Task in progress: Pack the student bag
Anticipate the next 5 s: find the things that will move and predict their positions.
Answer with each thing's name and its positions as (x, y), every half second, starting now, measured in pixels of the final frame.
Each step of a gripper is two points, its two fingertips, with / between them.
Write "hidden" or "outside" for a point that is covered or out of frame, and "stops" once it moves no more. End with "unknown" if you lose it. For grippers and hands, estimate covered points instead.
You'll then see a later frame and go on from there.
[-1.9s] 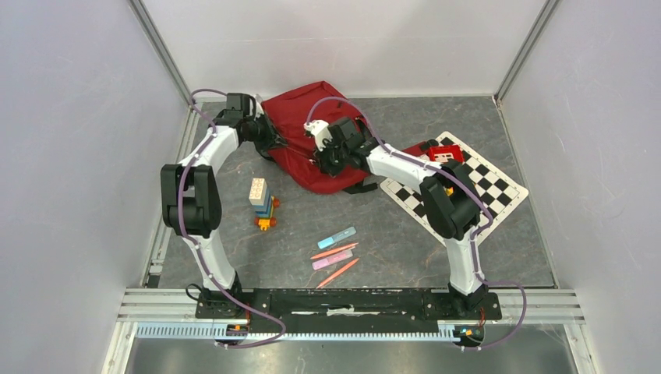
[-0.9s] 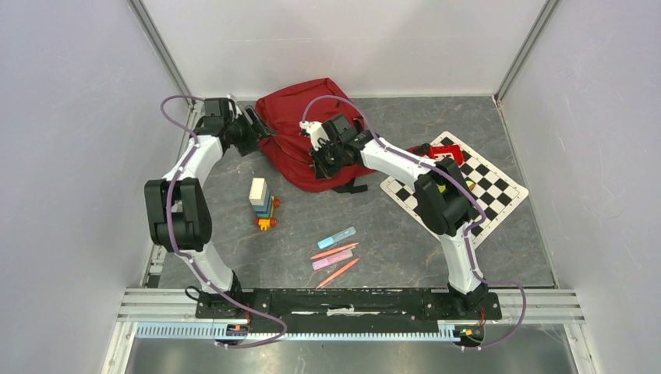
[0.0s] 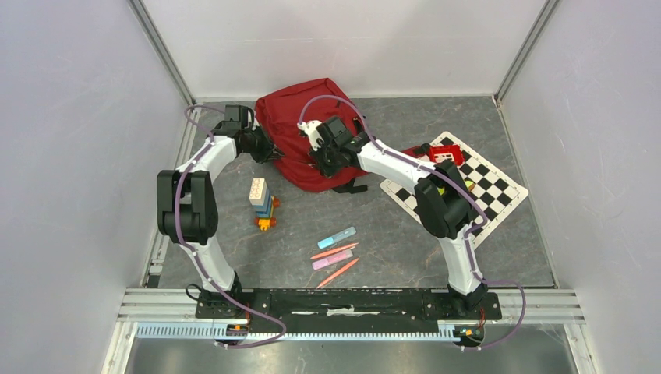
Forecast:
red backpack: (313, 135) (308, 134) (303, 135) (300, 135) stops
robot's left gripper: (283, 155)/(283, 155) (267, 151)/(267, 151) (249, 142)/(257, 135) (255, 165)/(268, 153) (272, 162)/(273, 162) (261, 157)/(261, 157) (243, 150)/(256, 143) (289, 138)/(310, 140) (311, 162)/(330, 172) (318, 166)/(318, 167) (311, 173)/(311, 173)
robot's right gripper: (322, 172)/(322, 172) (332, 166)/(332, 166) (335, 168)/(335, 168) (324, 166)/(324, 166) (325, 165)/(325, 165) (340, 168)/(340, 168) (347, 159)/(347, 159) (349, 159)/(349, 159) (348, 160)/(348, 160) (347, 161)/(347, 161) (353, 152)/(353, 152)

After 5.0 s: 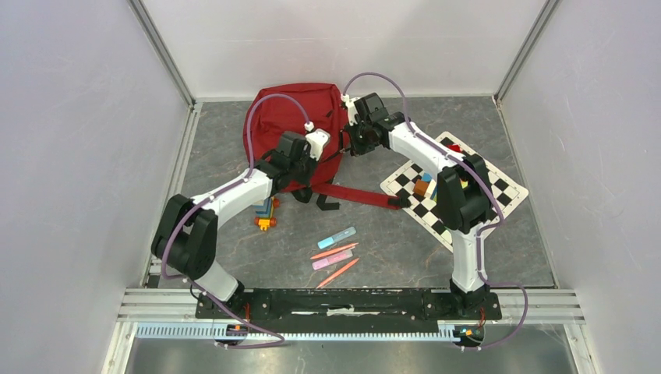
red backpack: (295, 136) (296, 137) (296, 137) (297, 137) (297, 137) (298, 137) (310, 139) (328, 145) stops
robot's left gripper: (312, 173)/(312, 173) (314, 176)/(314, 176) (315, 178)/(315, 178) (309, 168)/(320, 175) (279, 123)/(305, 127) (247, 148)/(272, 142) (292, 166)/(313, 165) (313, 156)/(333, 157) (272, 136)/(293, 126) (281, 134)/(294, 127) (290, 139)/(290, 139)
robot's right gripper: (353, 152)/(353, 152) (356, 143)/(356, 143) (358, 133)/(358, 133) (357, 131)/(360, 130) (355, 138)/(372, 136) (331, 151)/(343, 152) (356, 146)/(356, 146) (382, 134)/(398, 132) (358, 107)/(370, 109) (350, 116)/(362, 119) (353, 121)/(353, 121)

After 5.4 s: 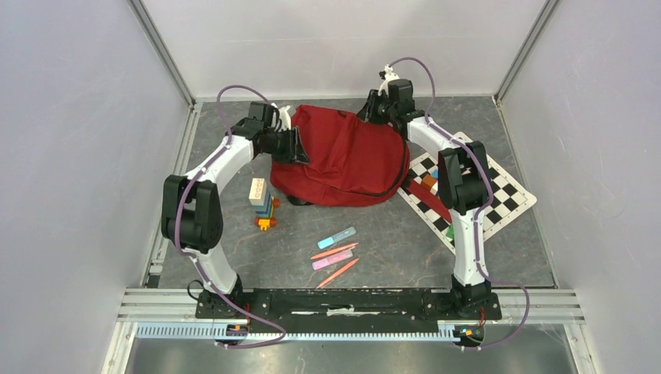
robot's left gripper: (301, 162)/(309, 161) (299, 117)/(319, 114) (306, 131)/(317, 129) (310, 146)/(310, 146) (308, 157)/(308, 157) (298, 125)/(316, 121) (301, 128)/(315, 124) (311, 125)/(311, 125) stops
robot's right gripper: (358, 115)/(362, 116) (348, 111)/(360, 109) (328, 112)/(339, 109) (332, 115)/(343, 112) (328, 116)/(337, 113) (335, 117)/(335, 117) (337, 114)/(337, 114) (339, 113)/(340, 113) (340, 119)/(340, 119) (336, 138)/(336, 138) (338, 149)/(338, 149)

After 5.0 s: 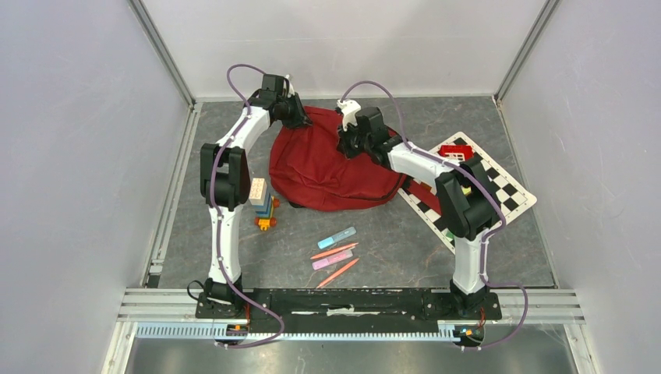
robot's left gripper: (310, 125)/(312, 124) (322, 119)/(337, 117) (339, 128)/(351, 125) (340, 131)/(351, 126) (339, 129)/(351, 124) (338, 127)/(351, 122) (315, 108)/(334, 102) (299, 129)/(320, 123) (297, 132)/(319, 127) (306, 137)/(328, 137) (322, 141)/(344, 148)
robot's right gripper: (337, 149)/(337, 149) (344, 144)/(344, 144) (344, 146)/(344, 146) (334, 159)/(334, 159) (324, 176)/(324, 176) (322, 191)/(323, 190) (340, 157)/(357, 152) (340, 140)/(357, 140) (335, 152)/(351, 152) (342, 149)/(351, 150) (358, 161)/(361, 162)

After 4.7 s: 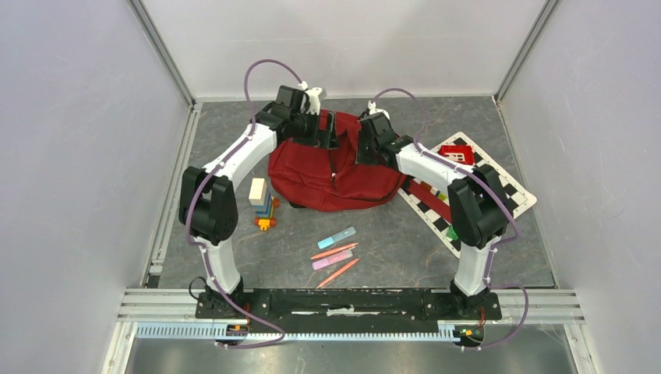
blue highlighter: (337, 238) (337, 238) (337, 238) (337, 238) (337, 238) (337, 238) (337, 238) (336, 236) (336, 234) (344, 207) (350, 160)
robot's left gripper: (316, 142)/(338, 145) (315, 144)/(338, 151) (317, 142)/(317, 142) (316, 143)/(316, 143) (321, 142)/(321, 142) (321, 141)/(321, 141) stops
robot's right gripper: (357, 158)/(361, 159) (357, 161)/(360, 161) (360, 160)/(360, 160) (362, 161)/(362, 161) (348, 167)/(360, 159) (326, 212)/(329, 199) (330, 238)/(330, 225) (333, 245)/(333, 231) (331, 237)/(332, 235) (330, 217)/(330, 217) (356, 150)/(356, 150)

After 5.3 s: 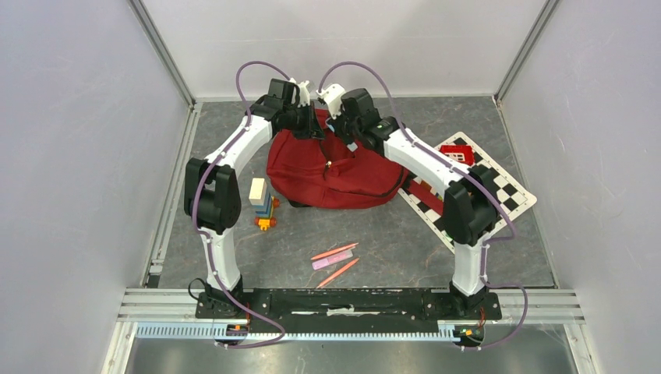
pink highlighter: (333, 259) (333, 259) (333, 259) (333, 259) (333, 259) (333, 259) (333, 259) (333, 259) (333, 259) (331, 252) (341, 195)
robot's right gripper: (339, 131)/(339, 131) (341, 144)/(341, 144) (331, 136)/(331, 136) (330, 139)/(340, 135) (342, 147)/(353, 138) (330, 229)/(333, 217) (327, 258)/(328, 245) (329, 268)/(328, 256) (332, 269)/(331, 259) (332, 258)/(332, 257) (346, 192)/(347, 191)

